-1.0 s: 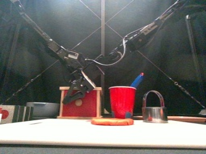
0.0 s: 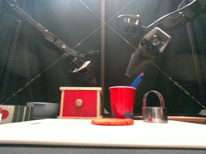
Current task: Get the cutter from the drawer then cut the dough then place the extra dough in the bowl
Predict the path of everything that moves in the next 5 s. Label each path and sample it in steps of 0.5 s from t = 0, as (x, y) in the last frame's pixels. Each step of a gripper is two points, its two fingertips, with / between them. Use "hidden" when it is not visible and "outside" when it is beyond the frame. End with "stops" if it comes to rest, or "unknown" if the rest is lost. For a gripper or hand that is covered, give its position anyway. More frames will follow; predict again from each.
round metal cutter with handle: (155, 109) (155, 109) (155, 109) (140, 93) (122, 92) (115, 98) (112, 101) stops
robot's left gripper: (95, 80)/(100, 80) (108, 66)/(113, 63) (100, 57)/(104, 53) (95, 58)/(98, 53) (93, 59)/(95, 54) (91, 61)/(94, 56) (90, 64)/(93, 59) (90, 64)/(93, 58) (93, 57)/(93, 45) (106, 80)/(109, 72) (109, 82)/(113, 73)
robot's right gripper: (129, 69)/(127, 70) (161, 79)/(149, 83) (155, 95)/(145, 95) (141, 81)/(138, 82) (119, 77)/(117, 78) (111, 81)/(110, 82) (107, 84)/(106, 85) (106, 82)/(103, 85) (109, 64)/(103, 71) (127, 76)/(116, 81) (121, 84)/(111, 88)

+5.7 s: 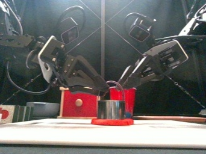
round metal cutter with handle: (111, 102) (111, 104) (111, 105) (111, 106) (113, 106) (112, 105) (112, 105) (112, 105) (112, 105) (114, 105) (115, 105)
robot's left gripper: (109, 86)/(113, 79) (108, 91)/(112, 85) (107, 99)/(110, 96) (104, 120)/(108, 118) (105, 123)/(110, 121) (109, 100)/(112, 98) (108, 79)/(113, 72) (100, 91)/(100, 90) (103, 107)/(104, 108) (104, 118)/(105, 120) (103, 119)/(105, 121)
robot's right gripper: (126, 80)/(115, 84) (122, 88)/(113, 91) (120, 96)/(116, 97) (122, 110)/(119, 110) (122, 112)/(118, 112) (122, 101)/(118, 102) (119, 97)/(111, 99) (111, 94)/(105, 94) (114, 91)/(107, 91) (113, 89)/(107, 90) (112, 89)/(108, 89)

